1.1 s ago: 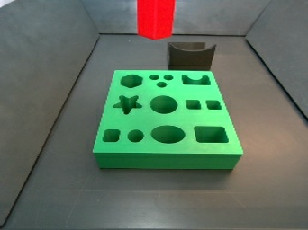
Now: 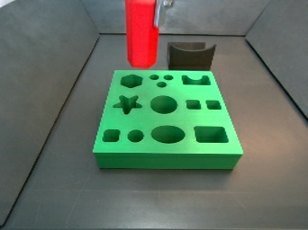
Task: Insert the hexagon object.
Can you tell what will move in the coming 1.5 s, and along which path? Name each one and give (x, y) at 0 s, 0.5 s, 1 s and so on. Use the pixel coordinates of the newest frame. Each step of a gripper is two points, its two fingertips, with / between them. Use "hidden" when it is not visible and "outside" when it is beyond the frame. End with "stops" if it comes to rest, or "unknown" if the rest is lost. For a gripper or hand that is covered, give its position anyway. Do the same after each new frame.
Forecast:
red hexagonal peg: (142, 32) (136, 46) (131, 59) (134, 64)
robot gripper: (128, 20)/(157, 26) (122, 35)/(150, 41) (117, 49)/(144, 54) (120, 59)/(147, 59)

